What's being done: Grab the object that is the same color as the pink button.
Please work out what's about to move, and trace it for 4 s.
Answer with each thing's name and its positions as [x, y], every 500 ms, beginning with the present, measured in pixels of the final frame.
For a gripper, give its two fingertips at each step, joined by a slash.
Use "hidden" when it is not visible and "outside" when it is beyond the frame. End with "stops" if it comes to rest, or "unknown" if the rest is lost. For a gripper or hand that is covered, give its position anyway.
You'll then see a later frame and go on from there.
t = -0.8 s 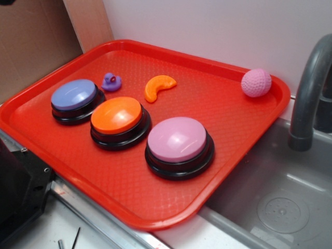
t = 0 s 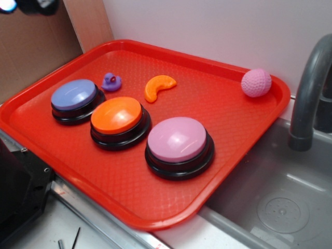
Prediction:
pink knitted ball: [256, 83] [256, 83] [256, 83] [256, 83] [256, 83] [258, 83] [257, 85] [208, 56] [151, 27]
robot's right gripper: [11, 15]/[42, 17] [94, 45]/[132, 41] [166, 73]/[207, 69] [205, 88]/[246, 87] [228, 89]/[270, 90] [244, 90]/[276, 91] [241, 91]/[264, 92] [201, 68]/[221, 68] [144, 38]/[162, 37]

